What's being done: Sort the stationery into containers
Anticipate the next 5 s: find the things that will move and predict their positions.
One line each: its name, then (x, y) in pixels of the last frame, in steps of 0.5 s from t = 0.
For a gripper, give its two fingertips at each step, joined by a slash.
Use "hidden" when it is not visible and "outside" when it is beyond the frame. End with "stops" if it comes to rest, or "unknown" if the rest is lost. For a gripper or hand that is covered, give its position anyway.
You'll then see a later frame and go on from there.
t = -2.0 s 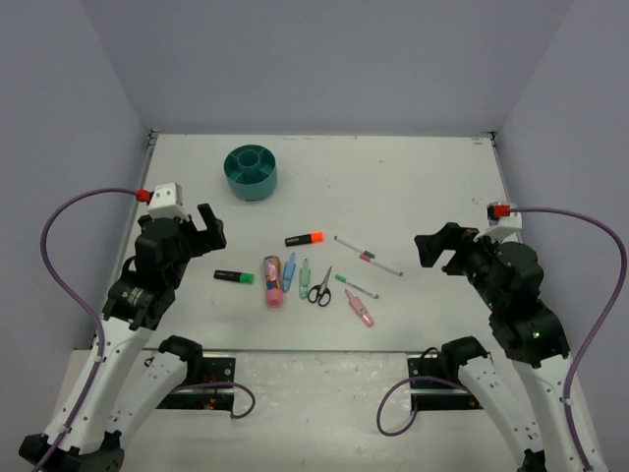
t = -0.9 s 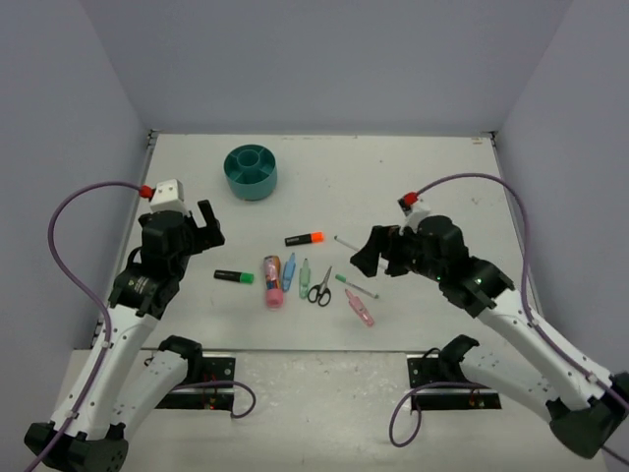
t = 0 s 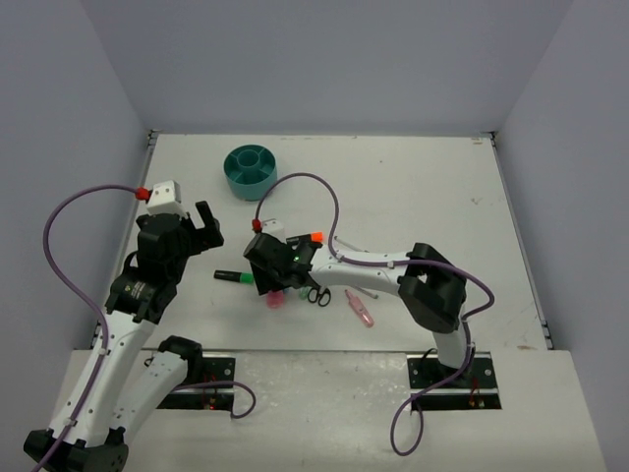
clear pencil tube with pink cap: (273, 281) (273, 281) (273, 281) (278, 283) (285, 267) (291, 265) (294, 288) (294, 284) (297, 278) (296, 278) (291, 265)
robot's left gripper: (178, 230)/(216, 221) (179, 230)/(217, 222) (179, 230)/(217, 222) (181, 230)/(218, 222) (218, 231)/(249, 230) (266, 241)/(281, 254) (292, 269)/(288, 298) (304, 291)/(300, 305) (306, 281)/(304, 295) (302, 272)/(301, 287) (295, 258)/(297, 271)
robot's right gripper: (263, 286)/(283, 279) (263, 294)/(281, 287) (266, 293)/(281, 288) (271, 292)/(285, 287) (272, 271)/(286, 263) (298, 274)/(309, 263) (302, 296)/(308, 282) (298, 290)/(302, 276) (298, 287)/(306, 266) (301, 274)/(313, 254) (324, 264)/(336, 248)

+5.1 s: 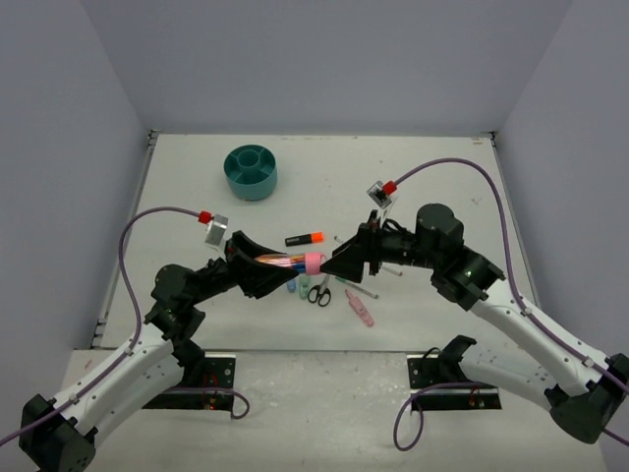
clear pencil tube with pink cap: (290, 263) (290, 259) (294, 250) (296, 244) (294, 239) (298, 229) (313, 225) (325, 243) (326, 249) (320, 250) (318, 249)
robot's left gripper: (295, 257)/(297, 269) (287, 247)/(291, 261) (297, 241)/(303, 256) (299, 237)/(306, 253) (298, 235)/(305, 250) (297, 217)/(313, 248) (309, 229)/(322, 258) (316, 229)/(326, 259) (326, 243)/(329, 255) stops
robot's right gripper: (322, 266)/(333, 253) (330, 258)/(334, 273) (321, 229)/(322, 253) (309, 236)/(311, 248) (306, 231)/(308, 241) (303, 220)/(312, 224) (311, 213)/(325, 207) (318, 242)/(332, 232) (317, 241)/(331, 229) (310, 241)/(324, 230) (308, 240)/(322, 229)

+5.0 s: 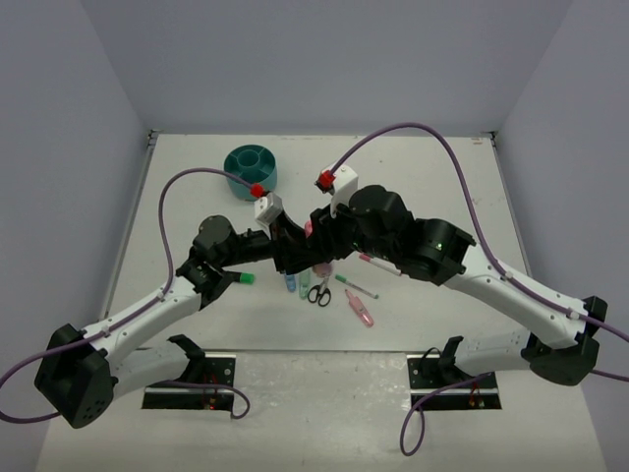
clear pencil tube with pink cap: (318, 249) (313, 244) hidden hidden hidden hidden hidden (250, 161) stops
robot's left gripper: (325, 242)/(328, 254) (320, 237)/(324, 249) (299, 189)/(312, 193) (227, 134)/(241, 129) (230, 130)/(244, 126) (235, 138)/(248, 134) (236, 146)/(251, 142) (218, 136)/(249, 124) (210, 199)/(241, 188) (204, 226)/(238, 223) (226, 232)/(256, 232)
robot's right gripper: (308, 240)/(322, 229) (298, 238)/(326, 219) (357, 225)/(393, 211) (357, 259)/(390, 243) (359, 262)/(391, 246) (360, 264)/(392, 247) (362, 264)/(393, 247) (344, 267)/(377, 254) (350, 296)/(366, 289) (352, 316)/(369, 308) (351, 313)/(357, 309)

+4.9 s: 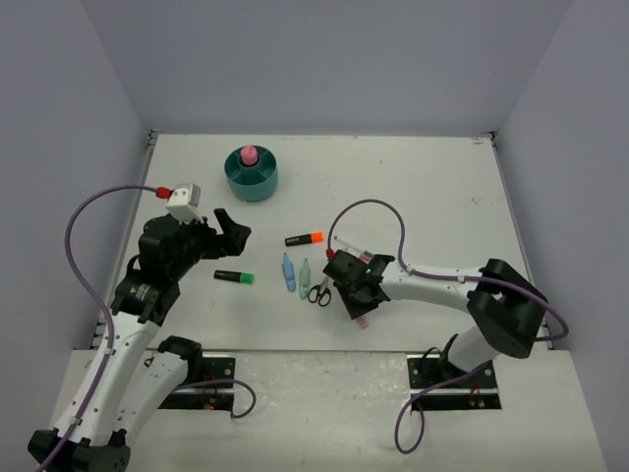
translucent pink correction pen: (355, 311) (325, 278) (318, 274) (310, 275) (307, 262) (312, 262) (316, 265) (316, 265) (313, 268) (317, 283) (319, 287)
robot's left gripper: (217, 230)/(248, 229) (301, 258)/(316, 266) (321, 258)/(323, 259) (313, 257)/(313, 257) (307, 242)/(308, 242) (318, 249)/(318, 249) (321, 252)/(321, 252) (321, 253)/(321, 253) (300, 216)/(318, 233) (321, 243)/(328, 264) (325, 258)/(325, 260)
robot's right gripper: (354, 314)/(361, 311) (324, 286)/(331, 282) (318, 287)/(325, 283) (310, 290)/(317, 286) (303, 315)/(331, 299) (319, 287)/(330, 283) (309, 283)/(317, 279) (309, 275)/(310, 274) (307, 281)/(309, 280) (314, 300)/(315, 297) (316, 296)/(316, 293)

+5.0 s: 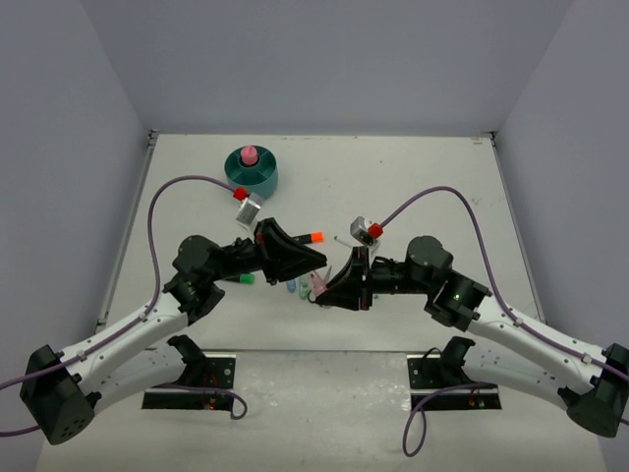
translucent pink correction pen: (319, 288) (312, 275) (305, 268) (299, 266) (298, 268) (299, 276) (299, 280) stops
robot's left gripper: (326, 258)/(326, 260) (323, 252)/(323, 254) (311, 234)/(312, 236) (303, 236)/(303, 238) (306, 233)/(306, 234) (310, 245)/(310, 247) (312, 251)/(312, 253) (312, 255)/(313, 256) (312, 253)/(313, 255) (308, 249)/(309, 251) (306, 249)/(306, 250)
robot's right gripper: (316, 297)/(317, 294) (312, 287)/(313, 284) (295, 269)/(296, 267) (296, 265)/(297, 263) (291, 263)/(292, 261) (294, 264)/(297, 259) (300, 267)/(303, 260) (312, 296)/(315, 278) (298, 312)/(298, 299) (292, 302)/(292, 299) (293, 296)/(294, 294)

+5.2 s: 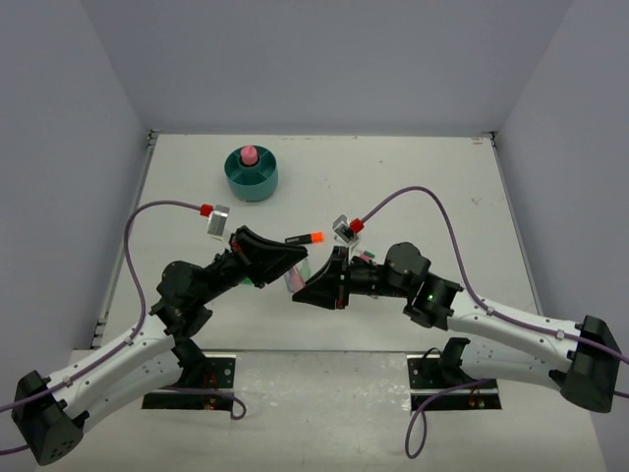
translucent pink correction pen: (296, 279) (290, 274) (288, 269) (291, 266) (294, 263) (311, 289) (313, 286) (310, 250) (205, 167) (222, 148) (228, 151)
robot's left gripper: (305, 248)/(305, 250) (296, 239)/(297, 241) (298, 238)/(298, 240) (303, 237)/(304, 239) (295, 231)/(307, 261) (311, 266)/(311, 282) (314, 275)/(314, 279) (308, 243)/(309, 245) (203, 159)/(205, 158) (214, 138)/(217, 137) (220, 145)/(222, 144)
robot's right gripper: (293, 294)/(294, 291) (288, 281)/(290, 279) (281, 271)/(283, 268) (284, 270)/(286, 267) (296, 281)/(296, 277) (313, 303)/(313, 299) (317, 302)/(318, 298) (315, 300)/(326, 265) (344, 264)/(373, 248) (345, 266)/(376, 251) (343, 269)/(372, 253)

